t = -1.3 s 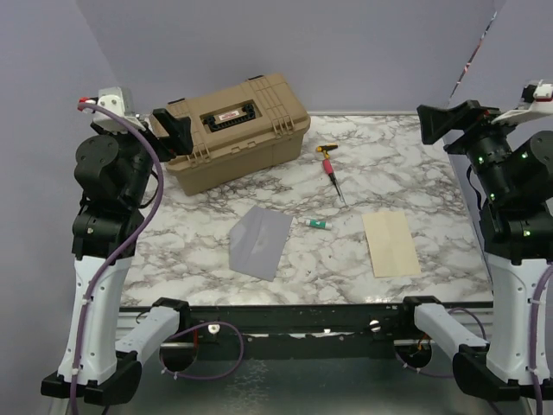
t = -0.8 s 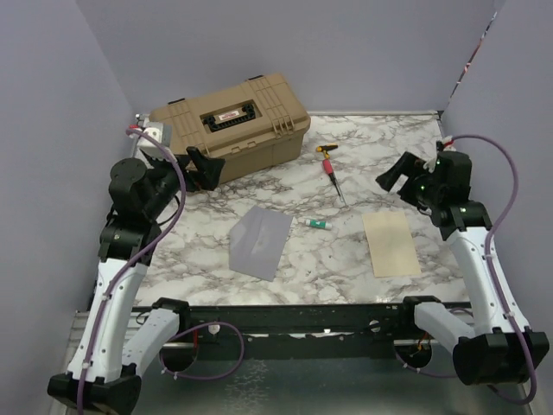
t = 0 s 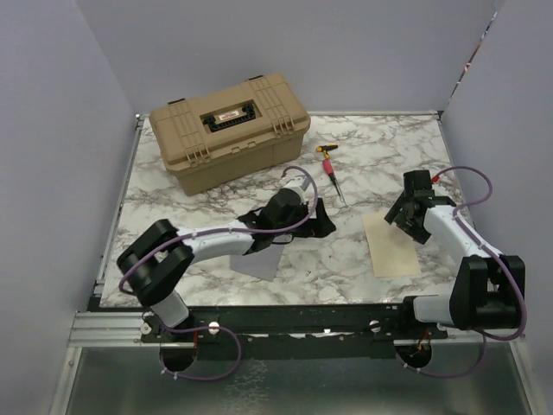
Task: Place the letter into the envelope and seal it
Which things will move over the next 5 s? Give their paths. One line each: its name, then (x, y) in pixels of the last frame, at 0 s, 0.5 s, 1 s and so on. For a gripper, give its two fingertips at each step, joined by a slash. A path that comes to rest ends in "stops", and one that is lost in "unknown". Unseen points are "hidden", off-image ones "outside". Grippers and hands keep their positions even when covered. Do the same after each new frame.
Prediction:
cream paper letter: (391, 244) (387, 243) (383, 242) (378, 241) (374, 241) (367, 238) (346, 228) (324, 216) (319, 211) (315, 194) (305, 201)
robot's left gripper: (313, 226)/(335, 227) (344, 238)/(362, 238) (353, 245)/(363, 243) (352, 246)/(360, 242) (354, 246)/(360, 243) (352, 246)/(352, 246) (348, 223)/(348, 223) (330, 209)/(330, 209) (329, 206)/(329, 206) (320, 184)/(320, 184) (311, 193)/(311, 193)
robot's right gripper: (394, 223)/(415, 238) (382, 237)/(401, 252) (371, 231)/(387, 248) (378, 225)/(395, 242) (374, 231)/(391, 246) (371, 229)/(389, 245) (362, 194)/(380, 204) (361, 177)/(375, 185) (355, 195)/(368, 192) (330, 220)/(338, 206) (330, 211)/(339, 192)

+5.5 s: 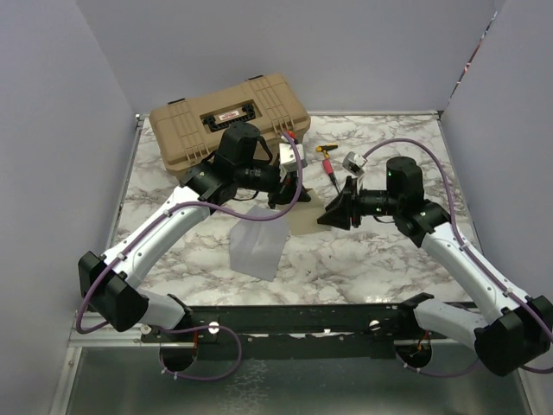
cream paper letter: (306, 212) (313, 189) (315, 190) (312, 203) (311, 209) (314, 219) (316, 218) (314, 202) (311, 167) (313, 148) (314, 149)
robot's left gripper: (311, 199)/(311, 199) (296, 178)/(305, 201) (275, 140)/(300, 154) (305, 172)/(317, 186) (307, 195)/(313, 214) (309, 215)/(309, 220) (307, 226)/(307, 226) (305, 205)/(305, 205) (303, 169)/(303, 169) (307, 155)/(307, 155) (308, 157)/(308, 157)
robot's right gripper: (318, 219)/(320, 214) (326, 196)/(326, 196) (329, 191)/(330, 191) (326, 199)/(327, 199) (325, 199)/(325, 199) (325, 209)/(325, 209) (326, 214)/(326, 213) (339, 198)/(352, 182) (329, 181)/(343, 182) (330, 169)/(328, 163) (321, 149)/(320, 147)

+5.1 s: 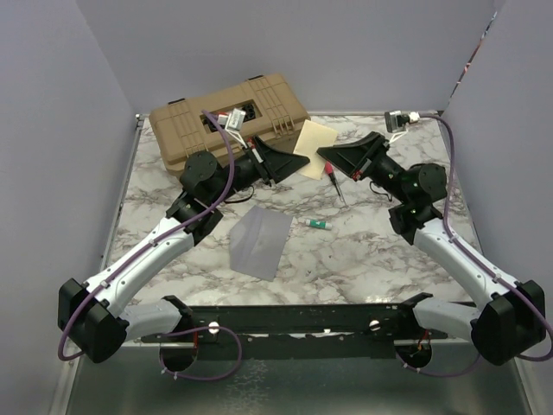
cream paper letter: (314, 150) (314, 163) (305, 195) (304, 195) (299, 198) (293, 212) (296, 220) (290, 210) (283, 197) (288, 194) (291, 196)
grey envelope: (259, 242) (259, 242) (259, 242) (259, 242) (263, 240) (251, 248) (250, 248) (251, 248) (252, 245) (256, 236) (255, 235)
robot's left gripper: (308, 157)/(308, 157) (262, 187)/(283, 181) (231, 257)/(256, 245) (236, 274)/(262, 263) (240, 266)/(263, 254) (222, 249)/(245, 234) (224, 235)/(248, 223) (227, 245)/(241, 239) (238, 274)/(256, 270) (241, 254)/(258, 252) (236, 241)/(256, 240)
robot's right gripper: (319, 149)/(319, 148) (318, 162)/(318, 162) (307, 193)/(307, 193) (306, 193)/(306, 193) (300, 197)/(300, 197) (294, 211)/(294, 211) (299, 220)/(300, 220) (293, 212)/(293, 212) (284, 197)/(284, 197) (289, 193)/(289, 193) (297, 209)/(297, 209)

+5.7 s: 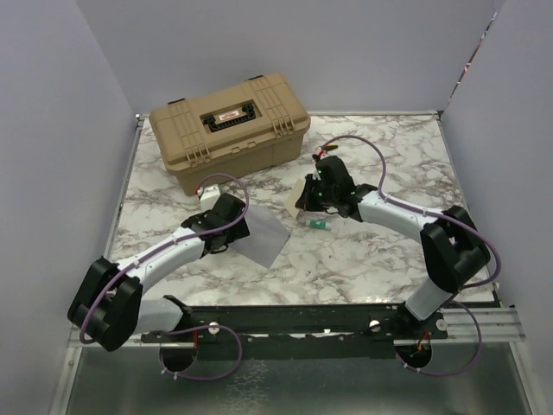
cream paper letter: (296, 198) (296, 214) (297, 231) (308, 227) (286, 237) (280, 243) (278, 239) (279, 234) (283, 224) (288, 210) (290, 207)
grey envelope: (254, 233) (260, 236) (265, 238) (267, 242) stops
robot's left gripper: (214, 239)/(241, 229) (212, 246)/(238, 234) (236, 231)/(261, 223) (241, 228)/(266, 223) (243, 227)/(268, 223) (273, 217)/(285, 224) (268, 208)/(280, 215) (278, 230)/(279, 232) (281, 210)/(281, 210) (284, 201)/(284, 201) (264, 206)/(280, 202)
robot's right gripper: (297, 205)/(297, 205) (293, 215)/(294, 215) (298, 239)/(298, 239) (310, 233)/(310, 233) (290, 245)/(290, 245) (287, 249)/(287, 249) (286, 245)/(286, 245) (283, 247)/(283, 247) (283, 240)/(286, 232) (290, 210)/(290, 209) (294, 197)/(294, 197)

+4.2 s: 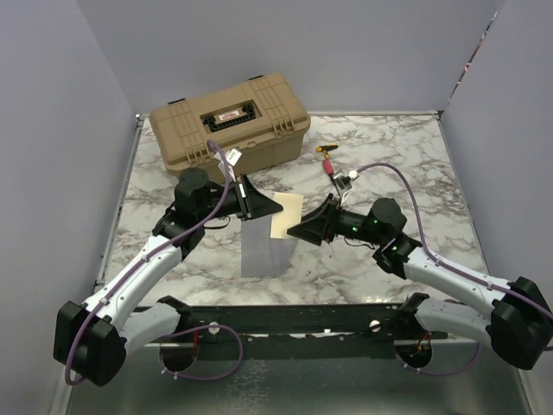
cream paper letter: (286, 215) (289, 206) (290, 219) (283, 236) (276, 237) (275, 237) (275, 238) (280, 239) (280, 240) (274, 242) (265, 243)
robot's left gripper: (283, 206)/(283, 206) (283, 200)/(283, 200) (247, 221)/(267, 214) (225, 244)/(247, 231) (230, 244)/(246, 235) (242, 240)/(256, 234) (241, 238)/(260, 229) (222, 235)/(245, 224) (231, 242)/(248, 235) (242, 239)/(251, 235) (245, 238)/(253, 234)
robot's right gripper: (288, 229)/(291, 223) (292, 206)/(292, 206) (290, 210)/(290, 210) (283, 229)/(283, 229) (282, 238)/(282, 238) (276, 239)/(276, 239) (269, 238)/(272, 238) (279, 231)/(294, 233) (282, 234)/(291, 235) (278, 237)/(282, 238) (270, 239)/(274, 240)

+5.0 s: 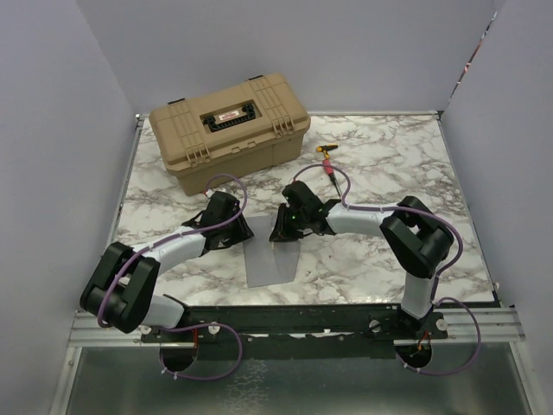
green and white glue stick: hidden hidden hidden hidden (318, 224) (318, 224) (318, 224) (315, 223) (311, 222) (305, 211) (297, 211)
robot's left gripper: (245, 238)/(253, 234) (247, 237)/(254, 234) (247, 235)/(257, 231) (241, 237)/(254, 232) (247, 239)/(261, 234) (256, 237)/(270, 233) (258, 234)/(272, 230) (259, 234)/(273, 230) (259, 234)/(273, 230) (264, 221)/(284, 217) (283, 207)/(294, 204)
robot's right gripper: (270, 239)/(274, 240) (266, 235)/(274, 237) (268, 231)/(277, 233) (286, 217)/(296, 219) (317, 213)/(329, 217) (323, 216)/(339, 215) (326, 227)/(338, 220) (322, 233)/(329, 226) (319, 232)/(321, 229) (316, 214)/(317, 212) (302, 219)/(303, 216)

